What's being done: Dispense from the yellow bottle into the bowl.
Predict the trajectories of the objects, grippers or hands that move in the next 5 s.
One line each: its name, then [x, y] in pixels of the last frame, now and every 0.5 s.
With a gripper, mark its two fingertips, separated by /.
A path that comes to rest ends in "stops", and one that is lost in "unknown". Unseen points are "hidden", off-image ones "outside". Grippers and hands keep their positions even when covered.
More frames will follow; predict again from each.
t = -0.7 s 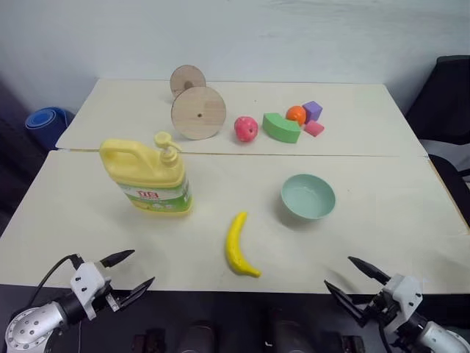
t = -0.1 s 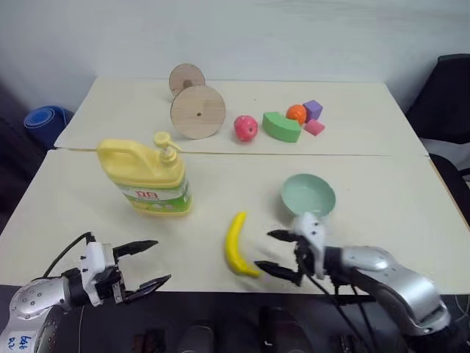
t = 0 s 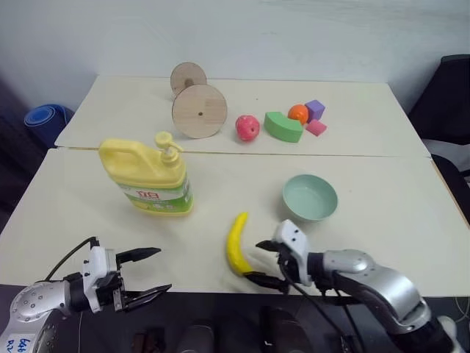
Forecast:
yellow banana: [237, 246] [238, 237] [320, 204] [369, 202] [365, 213] [365, 213] [365, 213] [365, 213] hidden hidden hidden
green bowl: [308, 198] [308, 198] [308, 198] [308, 198] [308, 198] [295, 189] [272, 173] [248, 158] [211, 161] [200, 164] [195, 161]
left gripper: [161, 249]/[172, 285] [166, 248]/[176, 284] [188, 234]/[198, 270] [198, 222]/[210, 257] [195, 217]/[208, 252] [185, 191]/[197, 219] [169, 150]/[178, 167] [154, 109]/[159, 116] [166, 111]/[169, 114] [169, 115]/[172, 118] [171, 126]/[174, 129]
right gripper: [256, 245]/[242, 274] [247, 245]/[239, 262] [322, 217]/[313, 226] [370, 197]/[353, 210] [324, 197]/[305, 215] [283, 192]/[268, 209] [262, 184]/[253, 196] [241, 175]/[237, 184] [208, 180]/[206, 190] [198, 182]/[196, 193] [193, 177]/[190, 188]

